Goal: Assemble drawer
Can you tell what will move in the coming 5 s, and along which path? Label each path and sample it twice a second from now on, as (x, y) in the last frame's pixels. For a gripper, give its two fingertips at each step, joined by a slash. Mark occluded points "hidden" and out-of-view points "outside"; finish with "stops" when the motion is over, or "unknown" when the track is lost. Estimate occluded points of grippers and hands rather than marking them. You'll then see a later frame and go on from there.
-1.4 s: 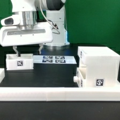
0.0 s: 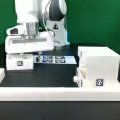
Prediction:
white drawer with knob: (20, 62) (26, 60) (32, 58) (38, 56) (43, 58) (50, 59) (56, 60) (62, 62) (64, 63) (64, 65) (65, 67)
gripper: (26, 62)/(36, 62) (31, 62)/(32, 62) (40, 58)/(41, 58) (49, 56)/(50, 56) (54, 58)/(55, 57) (55, 59)/(56, 59) (57, 60)/(58, 60) (56, 61)/(56, 61) (57, 63)/(57, 62) (57, 63)/(57, 63) (58, 64)/(58, 64)

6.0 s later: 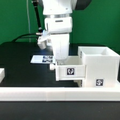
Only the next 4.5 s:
white drawer with knob: (70, 68) (72, 67) (73, 68) (73, 68) (73, 68) (73, 68) (73, 68) (78, 68) (86, 68) (93, 68)
gripper: (61, 66)/(61, 65) (63, 66)/(63, 65) (64, 66)/(64, 66) (66, 67)/(64, 62) (63, 54)/(62, 49) (45, 48)/(45, 46) (41, 67)/(41, 61) (50, 70)/(50, 63) (66, 70)/(65, 63) (71, 70)/(70, 63)

